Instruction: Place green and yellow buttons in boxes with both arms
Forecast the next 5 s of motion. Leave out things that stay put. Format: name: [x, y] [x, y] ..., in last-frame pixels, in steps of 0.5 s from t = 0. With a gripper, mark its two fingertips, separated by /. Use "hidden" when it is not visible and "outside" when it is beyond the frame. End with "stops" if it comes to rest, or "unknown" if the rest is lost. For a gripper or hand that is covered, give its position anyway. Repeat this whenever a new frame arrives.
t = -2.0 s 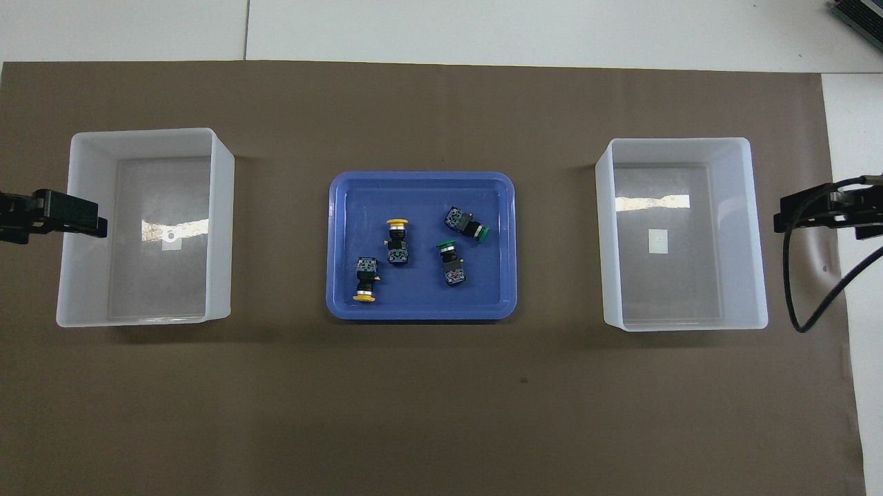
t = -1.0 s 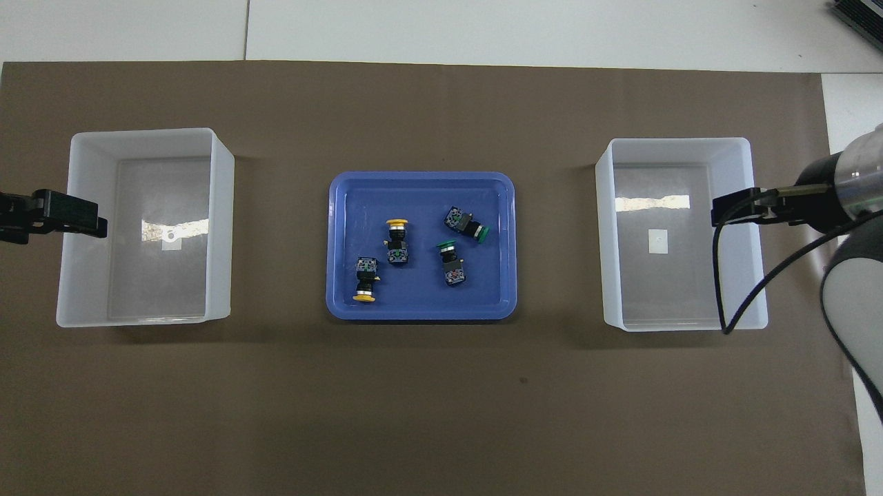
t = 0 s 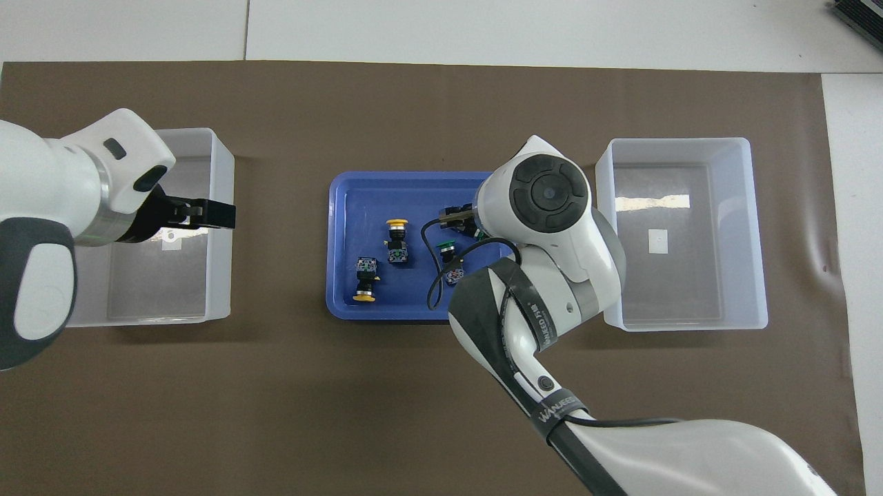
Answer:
yellow push button: [366, 280] [366, 280] [366, 280] [366, 280] [353, 274] [286, 245] [193, 208] [153, 203] [172, 201] stops
green push button: [451, 263] hidden hidden hidden hidden [655, 211] [680, 210] [669, 216] [669, 216] hidden [669, 216]
robot's left gripper: [247, 222]/[184, 221] [330, 234]/[276, 232] [369, 255]/[320, 249] [389, 269]/[346, 263] [371, 266]/[350, 264] [312, 223]/[289, 224] [201, 188]/[177, 188] [160, 186]/[135, 185] [183, 184]/[157, 182] [164, 173]/[108, 169] [125, 201]/[59, 199]
robot's right gripper: [501, 215]/[449, 222] [474, 244]/[427, 251] [470, 251]/[440, 255] [475, 242]/[458, 244] [559, 220]/[539, 219] [695, 200]/[675, 203] [685, 200]/[667, 203] [702, 197]/[653, 205] [695, 169]/[640, 184] [529, 187]/[480, 211] [476, 202]/[436, 230]

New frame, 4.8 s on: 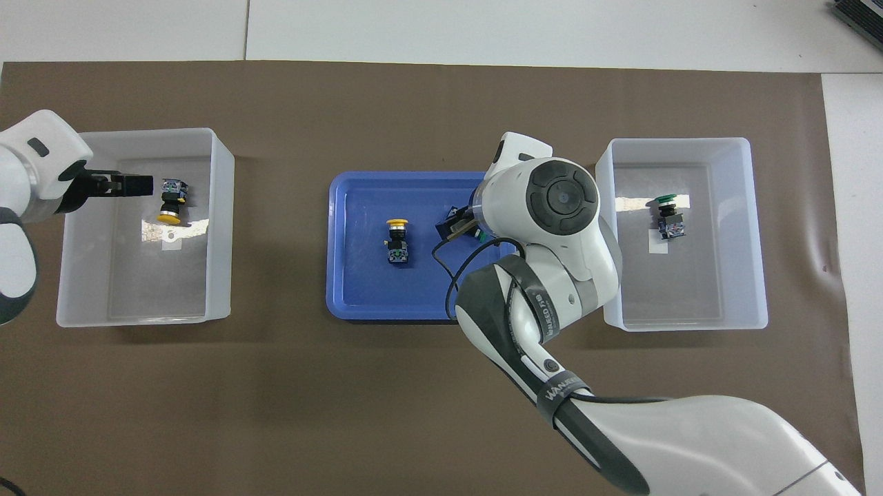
yellow push button: [397, 241] [397, 241] [397, 241] [397, 241] [397, 241] [397, 241] [395, 242] [389, 238] [336, 201] [248, 151] [197, 145]
green push button: [466, 225] [466, 225] [477, 215] [489, 205] [562, 187] [652, 208] [673, 242] [662, 263] stops
robot's left gripper: [138, 186]/[76, 183] [126, 213]/[58, 211] [127, 203]/[57, 201] [249, 191]/[187, 188] [319, 191]/[262, 187] [402, 217]/[352, 214] [413, 232]/[366, 229] [394, 230]/[377, 229] [353, 187]/[335, 187] [252, 136]/[231, 138] [202, 132]/[181, 133]
robot's right gripper: [487, 198]/[443, 224] [480, 202]/[444, 233] [476, 212]/[450, 238] [501, 196]/[483, 210] [610, 174]/[588, 186] [690, 207]/[669, 217] [681, 250]/[661, 259] [687, 245]/[649, 261] [723, 219]/[669, 222] [802, 210]/[735, 209] [857, 220]/[783, 212]

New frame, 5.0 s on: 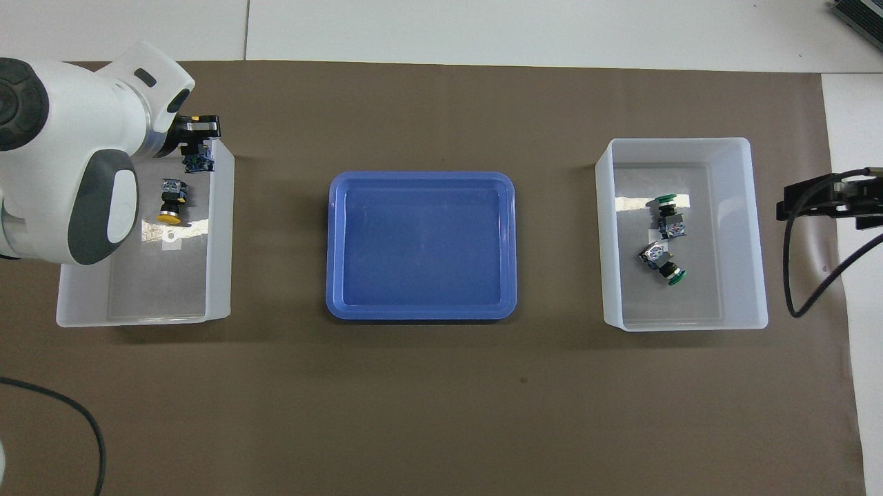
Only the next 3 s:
yellow push button: [197, 145] [168, 171] [180, 179] [194, 186] stops
robot's left gripper: [203, 132]/[181, 133] [172, 159]/[152, 158] [195, 173]/[176, 172] [202, 172]/[161, 169] [178, 170]/[118, 166] [122, 195]/[48, 192] [102, 178]/[26, 179]
robot's right gripper: [857, 220]/[783, 212] [855, 219]/[780, 212] [852, 225]/[777, 218] [854, 233]/[778, 227] stops

